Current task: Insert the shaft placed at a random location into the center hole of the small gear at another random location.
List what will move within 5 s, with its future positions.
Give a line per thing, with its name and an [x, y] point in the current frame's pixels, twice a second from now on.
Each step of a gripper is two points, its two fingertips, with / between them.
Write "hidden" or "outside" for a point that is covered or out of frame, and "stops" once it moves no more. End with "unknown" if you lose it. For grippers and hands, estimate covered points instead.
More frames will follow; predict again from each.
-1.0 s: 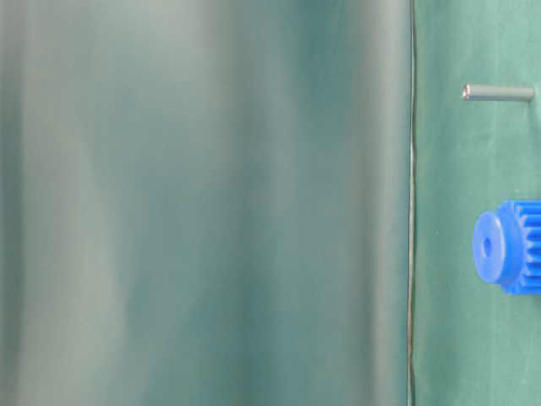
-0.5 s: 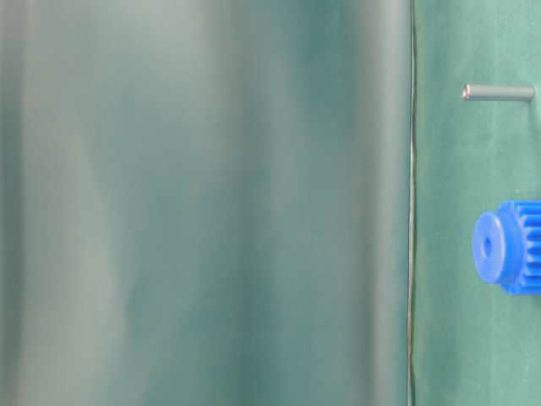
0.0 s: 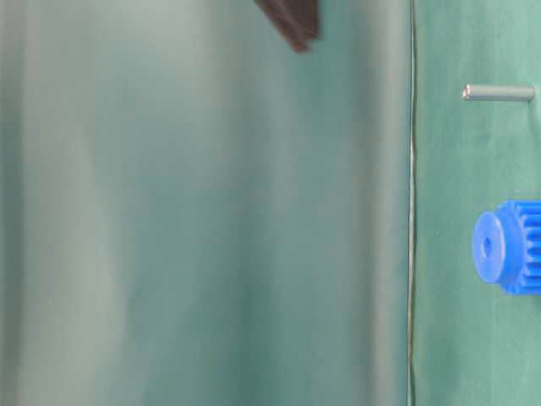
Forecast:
silver metal shaft: [499, 93] [499, 93] [499, 93] [499, 93] [454, 94] [418, 108] [423, 179] [439, 247] [455, 247] [451, 250] [432, 254]
black robot gripper: [314, 36]/[302, 50] [462, 98]/[435, 94] [468, 99]/[450, 97] [473, 101]/[465, 100] [429, 102]/[421, 101] [392, 116]/[385, 115] [395, 187]/[388, 185] [411, 257]/[405, 253] [427, 258]/[420, 255] [422, 261]/[416, 258] [405, 264]/[399, 261]

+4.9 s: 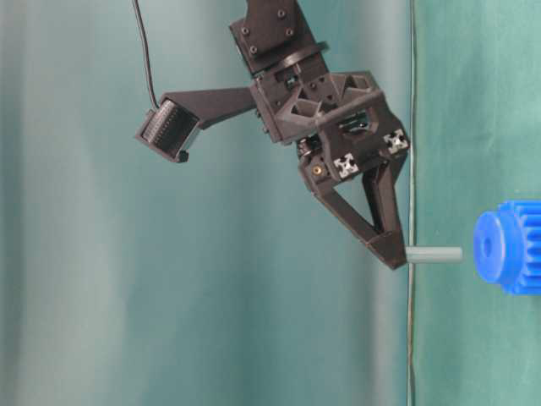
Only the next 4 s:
silver metal shaft: [426, 255] [466, 250] [480, 249] [494, 248] hidden hidden hidden [511, 247] [511, 247]
black robot gripper: [398, 265]/[392, 261] [439, 261]/[433, 258] [454, 261]/[447, 257] [468, 260]/[460, 257] [481, 263]/[459, 252] [487, 267]/[453, 249] [467, 265]/[435, 247] [437, 233]/[409, 220] [418, 185]/[393, 178]

